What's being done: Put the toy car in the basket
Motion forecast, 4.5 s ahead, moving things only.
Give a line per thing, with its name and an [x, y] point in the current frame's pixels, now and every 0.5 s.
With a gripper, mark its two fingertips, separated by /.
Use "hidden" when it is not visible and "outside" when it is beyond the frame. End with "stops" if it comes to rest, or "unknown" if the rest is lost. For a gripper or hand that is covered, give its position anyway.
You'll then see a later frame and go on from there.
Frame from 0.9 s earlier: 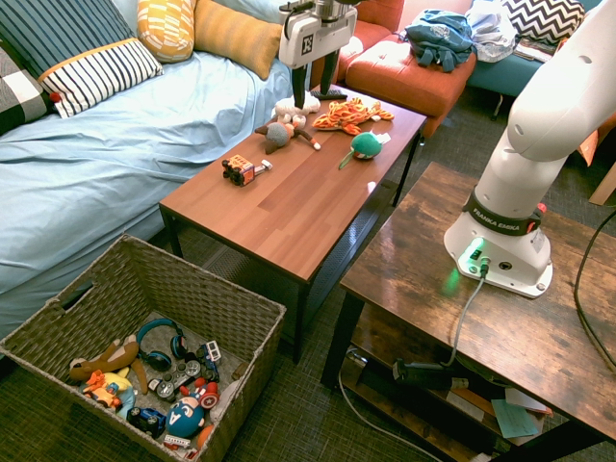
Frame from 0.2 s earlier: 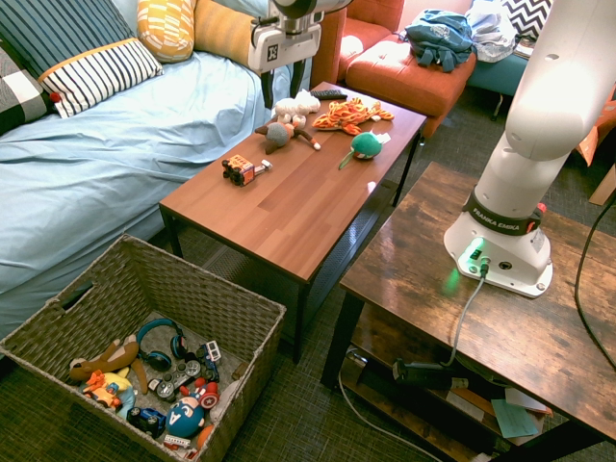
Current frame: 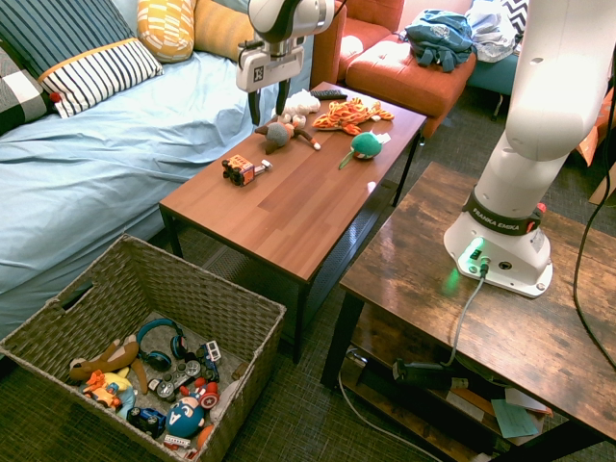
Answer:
orange toy truck: [244, 170] [244, 170] [244, 170] [244, 170] [229, 174] [208, 179] [187, 183] [154, 266] [159, 294] [189, 346]
robot gripper: [256, 125]/[279, 115] [230, 152]/[252, 140] [227, 168]/[248, 154] [230, 174]/[251, 161] [216, 180]/[236, 167] [196, 187]/[214, 172] [175, 194]/[192, 177] [143, 282]/[160, 260] [142, 301]/[156, 277] [133, 293]/[149, 257]

